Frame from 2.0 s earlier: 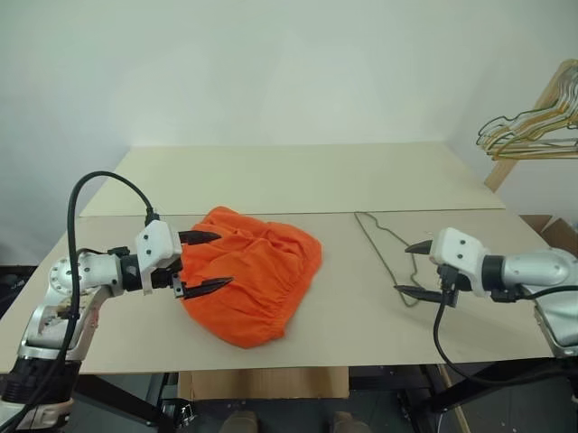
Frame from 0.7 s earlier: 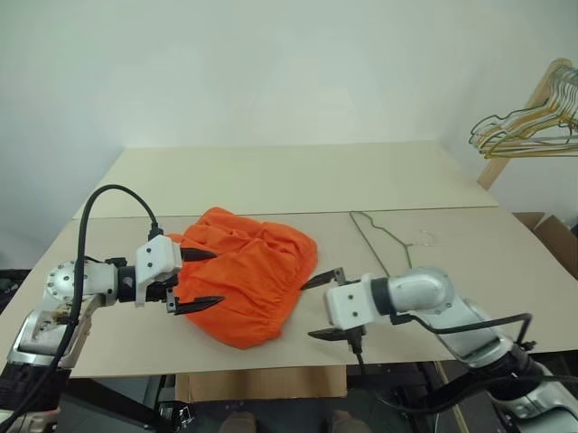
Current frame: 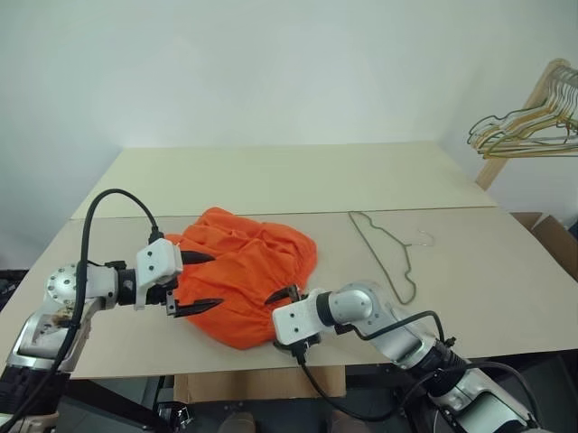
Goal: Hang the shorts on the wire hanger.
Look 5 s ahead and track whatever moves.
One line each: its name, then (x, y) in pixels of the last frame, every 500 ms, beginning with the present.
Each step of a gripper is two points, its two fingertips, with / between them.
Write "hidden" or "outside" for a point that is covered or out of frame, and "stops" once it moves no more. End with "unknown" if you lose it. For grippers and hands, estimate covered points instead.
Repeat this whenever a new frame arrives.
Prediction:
orange shorts: (242, 277) (242, 275) (256, 270) (271, 268) (273, 268) (271, 269) (272, 268) (270, 265) (271, 250) (286, 139) (255, 233)
green wire hanger: (389, 253) (389, 253) (387, 252) (384, 251) (380, 250) (377, 249) (376, 249) (376, 249) (377, 249) (374, 246) (366, 245)
left gripper: (216, 259)/(224, 300) (215, 257)/(224, 298) (209, 270)/(217, 309) (201, 286)/(208, 322) (195, 286)/(197, 311) (202, 292)/(202, 314) (206, 298)/(208, 308) (186, 292)/(190, 299) (212, 233)/(213, 238) (188, 100)/(190, 105) (169, 250)/(170, 255)
right gripper: (264, 303)/(274, 344) (278, 319)/(281, 327) (312, 293)/(313, 301) (342, 271)/(340, 280) (351, 271)/(349, 280) (351, 270)/(348, 280) (350, 270)/(347, 280) (353, 269)/(350, 279) (349, 226)/(347, 233) (379, 98)/(376, 105) (346, 230)/(344, 237)

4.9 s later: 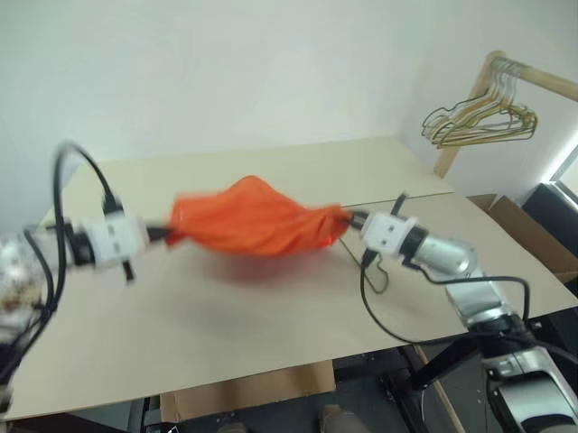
orange shorts: (256, 220) (252, 282) (251, 297) (248, 302) stops
green wire hanger: (366, 244) (367, 249) (369, 249) (369, 248) (371, 247) (369, 248) (366, 250) (351, 207) (301, 170) (275, 177) (275, 182)
left gripper: (172, 230)/(173, 235) (154, 332)/(155, 339) (159, 352)/(157, 366) (138, 312)/(132, 357) (189, 253)/(191, 307) (218, 243)/(221, 298) (223, 243)/(228, 296) (240, 213)/(257, 230) (263, 191)/(274, 191) (267, 185)/(278, 183) (265, 183)/(269, 182)
right gripper: (348, 214)/(346, 220) (337, 295)/(339, 304) (346, 300)/(354, 316) (372, 248)/(368, 279) (363, 232)/(351, 259) (360, 248)/(350, 264) (360, 262)/(355, 270) (352, 233)/(348, 236) (310, 216)/(308, 219) (295, 226)/(292, 229) (296, 226)/(292, 232)

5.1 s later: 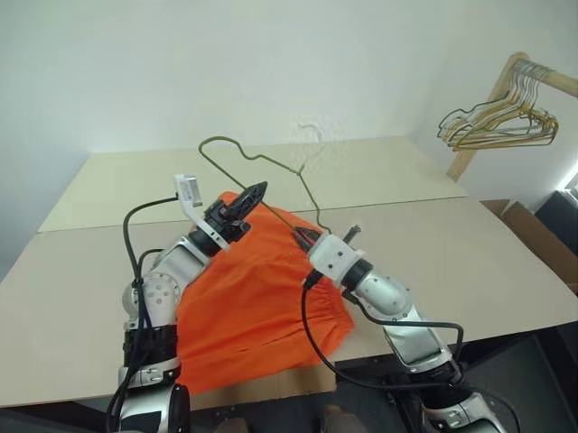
green wire hanger: (275, 183) (265, 161) (262, 153) (269, 152) (270, 156) (267, 162) (270, 164) (274, 165) (291, 149) (379, 245) (414, 312)
left gripper: (265, 183)/(267, 182) (251, 159)/(254, 161) (244, 157)/(247, 160) (253, 156)/(256, 159) (256, 160)/(259, 163) (256, 168)/(259, 170) (258, 168)/(261, 170) (261, 168)/(264, 170) (262, 191)/(266, 207) (251, 247)/(255, 287) (257, 263)/(254, 306)
right gripper: (296, 226)/(292, 233) (321, 226)/(299, 258) (331, 251)/(333, 270) (315, 248)/(318, 261) (315, 246)/(315, 255) (313, 242)/(314, 257) (311, 240)/(312, 259) (308, 253)/(308, 256) (312, 242)/(312, 245) (404, 306)/(404, 309) (451, 370)/(451, 373)

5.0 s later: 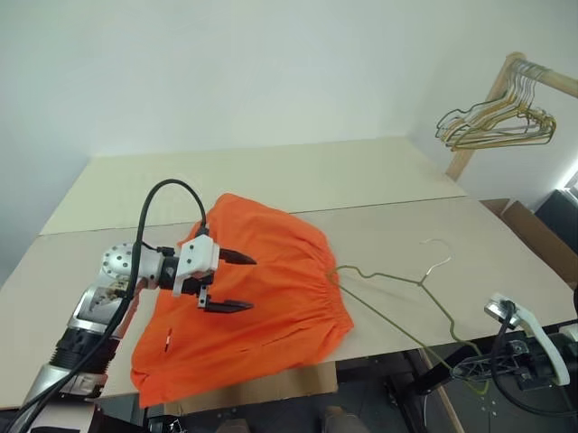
orange shorts: (248, 302) (248, 302) (250, 302) (252, 301) (253, 300) (256, 295) (264, 285) (258, 290) (252, 296) (244, 300) (236, 305)
green wire hanger: (414, 312) (419, 313) (396, 305) (372, 298) (349, 281) (337, 263) (340, 238) (320, 240) (300, 243) (294, 241) (290, 239)
left gripper: (257, 263)/(254, 306) (258, 268)/(255, 311) (259, 270)/(256, 313) (259, 272)/(257, 314) (262, 272)/(259, 315) (263, 273)/(261, 316) (264, 273)/(262, 315) (261, 226)/(258, 266) (259, 180)/(254, 217) (260, 196)/(258, 225) (256, 209)/(260, 230)
right gripper: (451, 370)/(451, 373) (455, 369)/(455, 373) (431, 356)/(431, 359) (407, 343)/(407, 346) (379, 321)/(379, 325) (361, 301)/(361, 305) (359, 282)/(359, 286) (354, 277)/(354, 281) (348, 272)/(349, 277) (341, 270)/(341, 274) (336, 267)/(336, 271)

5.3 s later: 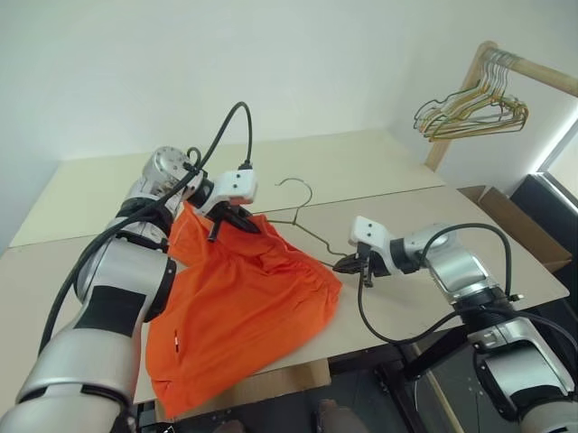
orange shorts: (231, 308) (230, 305) (229, 301) (230, 299) (232, 298) (242, 295) (260, 290) (267, 290) (274, 285) (289, 275) (297, 271)
green wire hanger: (288, 237) (286, 228) (283, 217) (282, 212) (283, 210) (280, 210) (274, 215) (271, 223) (273, 224) (281, 216) (285, 214)
left gripper: (254, 217)/(261, 233) (252, 211)/(258, 225) (249, 203)/(254, 215) (248, 199)/(253, 211) (248, 198)/(253, 209) (245, 197)/(250, 209) (239, 200)/(245, 212) (236, 204)/(241, 216) (237, 206)/(240, 217) (241, 201)/(242, 211) (245, 199)/(245, 207)
right gripper: (333, 266)/(332, 270) (350, 269)/(344, 275) (370, 272)/(359, 282) (349, 280)/(337, 289) (322, 287)/(316, 292) (327, 283)/(327, 286) (350, 271)/(350, 275) (354, 269)/(354, 273) (356, 252)/(356, 256) (364, 223)/(362, 228) (366, 216)/(362, 222)

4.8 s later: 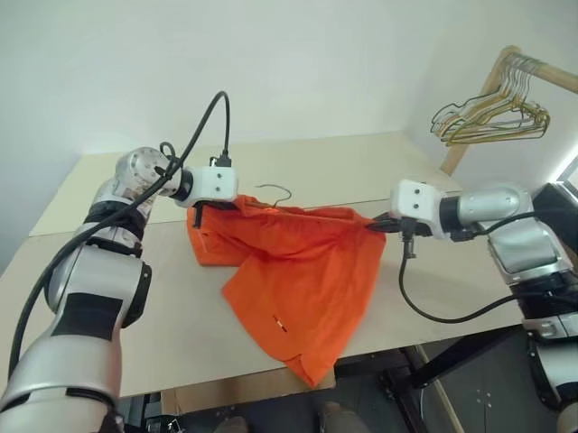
orange shorts: (296, 272) (297, 268) (297, 269) (298, 271) (300, 273) (298, 272) (331, 264) (372, 253) (418, 237) (488, 206) (492, 203)
green wire hanger: (283, 216) (287, 209) (291, 211) (295, 212) (300, 214) (299, 210) (354, 203) (419, 195) (486, 181) (558, 147) (562, 144)
left gripper: (240, 201)/(240, 209) (251, 195)/(253, 204) (255, 195)/(257, 205) (259, 195)/(262, 206) (264, 196)/(266, 207) (264, 190)/(266, 205) (261, 167)/(268, 190) (255, 141)/(270, 174) (251, 120)/(271, 161) (254, 123)/(273, 164) (251, 126)/(272, 165)
right gripper: (368, 220)/(365, 226) (363, 209)/(359, 216) (357, 209)/(352, 221) (352, 209)/(348, 227) (348, 209)/(343, 233) (353, 213)/(349, 224) (393, 216)/(388, 226) (439, 217)/(435, 226) (489, 208)/(485, 215) (553, 155)/(548, 162) (567, 147)/(563, 154)

